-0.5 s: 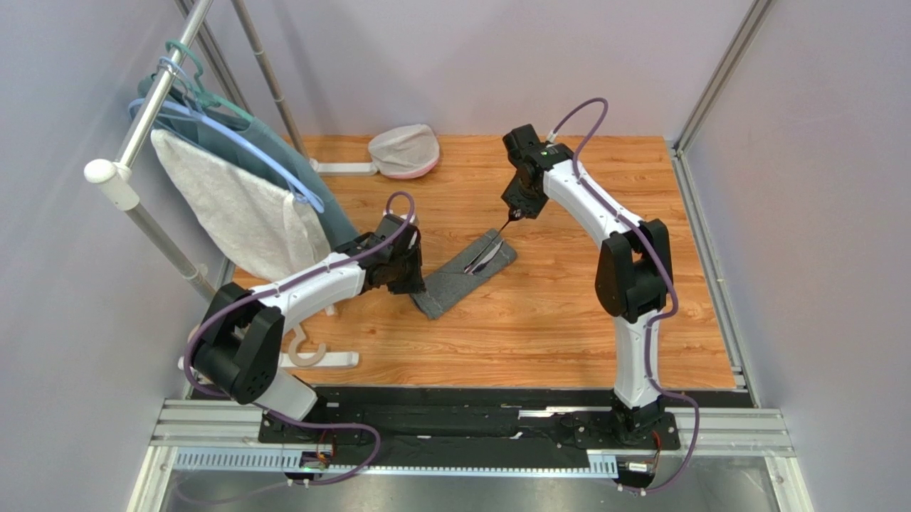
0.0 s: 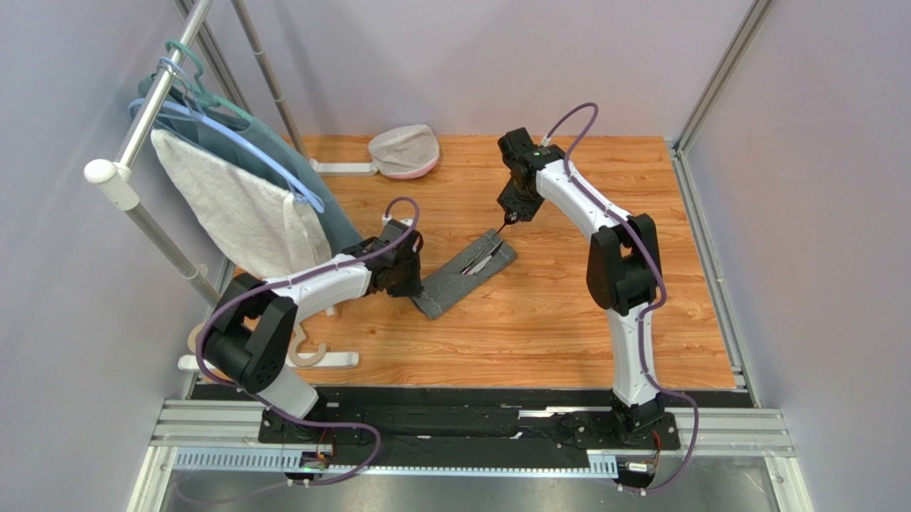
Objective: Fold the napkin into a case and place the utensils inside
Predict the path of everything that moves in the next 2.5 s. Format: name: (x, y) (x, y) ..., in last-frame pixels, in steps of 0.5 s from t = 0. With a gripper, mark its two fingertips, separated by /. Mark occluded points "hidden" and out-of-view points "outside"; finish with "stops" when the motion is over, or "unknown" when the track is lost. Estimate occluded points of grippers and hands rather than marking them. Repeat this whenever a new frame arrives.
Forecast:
dark metal spoon: (494, 238) (470, 253) (461, 266) stops
robot's left gripper: (419, 291)/(419, 291) (420, 292)/(420, 292) (420, 292)/(420, 292) (420, 292)/(420, 292) (421, 283)/(424, 283) (465, 291)/(476, 296)
robot's right gripper: (511, 210)/(523, 218) (487, 224)/(500, 232) (477, 242)/(489, 250) (471, 248)/(483, 257) (467, 243)/(494, 258) (506, 283)/(546, 282)

